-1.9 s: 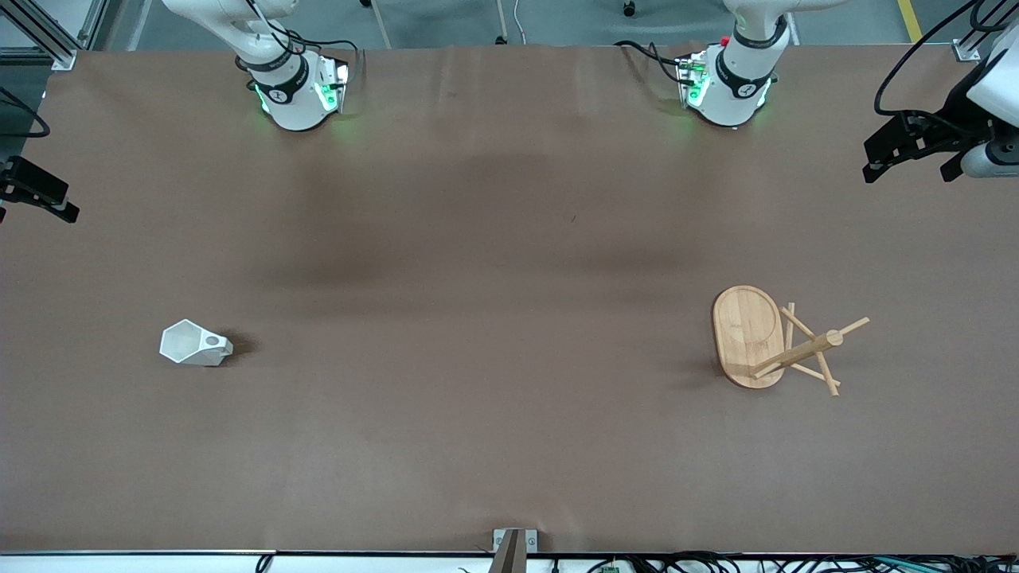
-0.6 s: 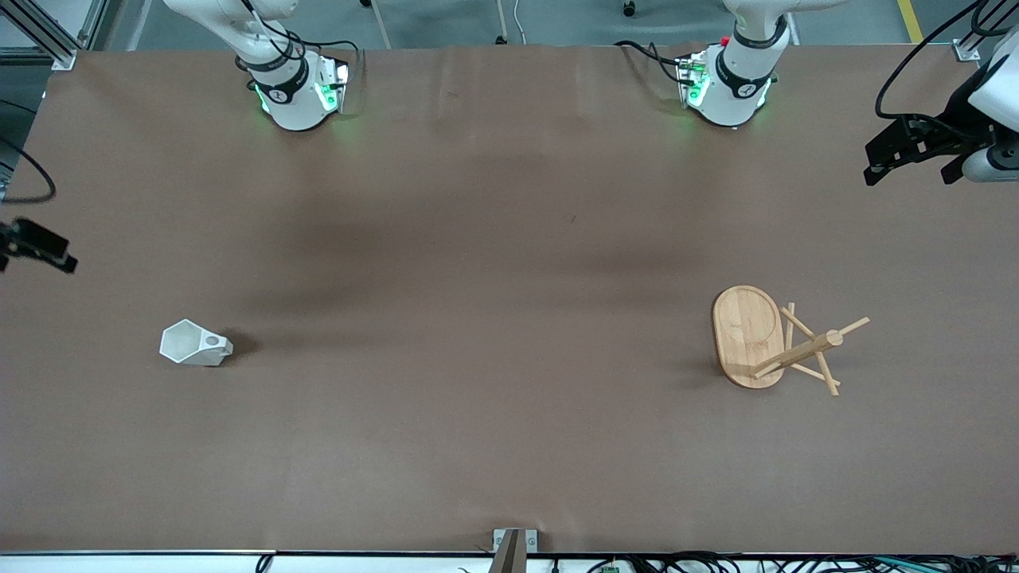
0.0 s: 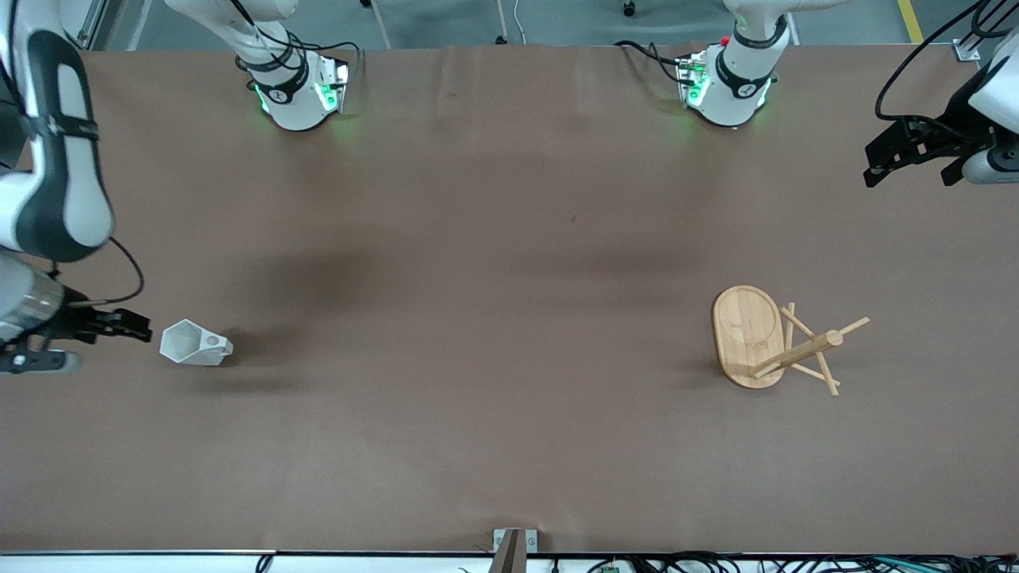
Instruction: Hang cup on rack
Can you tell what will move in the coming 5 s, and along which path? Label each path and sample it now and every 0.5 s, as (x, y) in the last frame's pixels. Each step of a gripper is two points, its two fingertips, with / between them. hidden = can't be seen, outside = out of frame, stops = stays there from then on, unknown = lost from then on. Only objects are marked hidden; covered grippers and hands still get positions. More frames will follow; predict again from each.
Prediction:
white faceted cup: (194, 342) (194, 342) (194, 342) (191, 344) (188, 347) (240, 328) (300, 306) (368, 281) (438, 237) (469, 190) (484, 168)
robot's left gripper: (870, 181)/(941, 180) (870, 182)/(941, 181) (870, 182)/(941, 181) (869, 182)/(940, 181) (870, 182)/(941, 181) (870, 182)/(941, 180) (797, 172)/(865, 181) (634, 115)/(691, 148) (532, 97)/(572, 143) (497, 118)/(522, 167) (497, 122)/(520, 172)
robot's right gripper: (93, 338)/(144, 336) (145, 344)/(188, 339) (152, 347)/(191, 341) (170, 349)/(184, 347) (167, 352)/(169, 352) (167, 336)/(169, 335) (248, 318)/(250, 318) (348, 297)/(350, 296) (431, 253)/(432, 252) (460, 204)/(460, 203) (482, 177)/(483, 176)

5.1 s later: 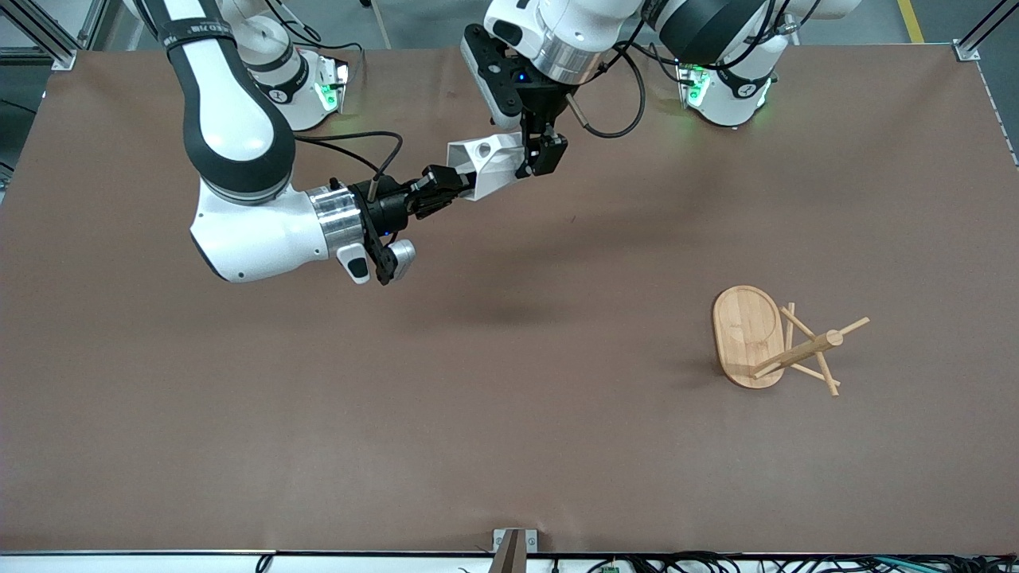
white faceted cup: (486, 166) (489, 164) (515, 187) (541, 210) (577, 240) (630, 268) (668, 278) (690, 276) (713, 286) (735, 291) (736, 300)
robot's left gripper: (497, 123)/(521, 172) (502, 132)/(524, 176) (507, 141)/(526, 179) (539, 172)/(563, 209) (583, 209)/(615, 244) (624, 237)/(664, 266) (648, 242)/(687, 266) (673, 248)/(710, 268) (702, 256)/(736, 276) (724, 260)/(758, 281) (725, 269)/(758, 290)
robot's right gripper: (483, 177)/(484, 176) (486, 173)/(487, 171) (483, 173)/(490, 164) (415, 226)/(440, 202) (267, 292)/(307, 280) (101, 289)/(159, 284) (13, 239)/(85, 238) outside/(69, 214) outside/(49, 222) stops

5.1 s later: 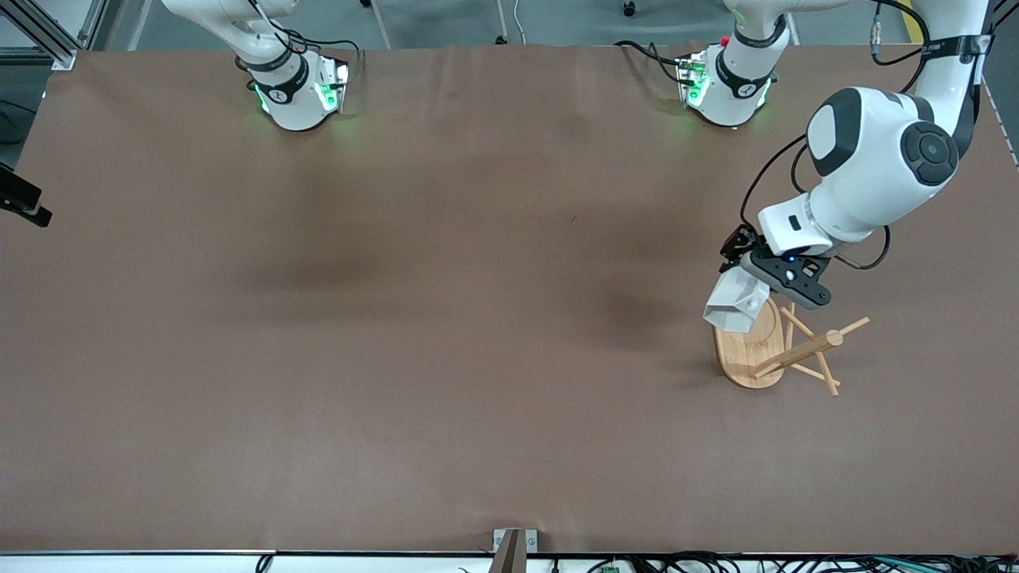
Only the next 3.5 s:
white faceted cup: (736, 301) (753, 312) (762, 318) (770, 324) (779, 330) (779, 334) stops
robot's left gripper: (725, 270)/(758, 292) (739, 281)/(773, 302) (749, 287)/(783, 309) (756, 292)/(789, 314) (767, 297)/(804, 320) (777, 299)/(826, 321) (803, 256)/(857, 268) (828, 209)/(893, 219)

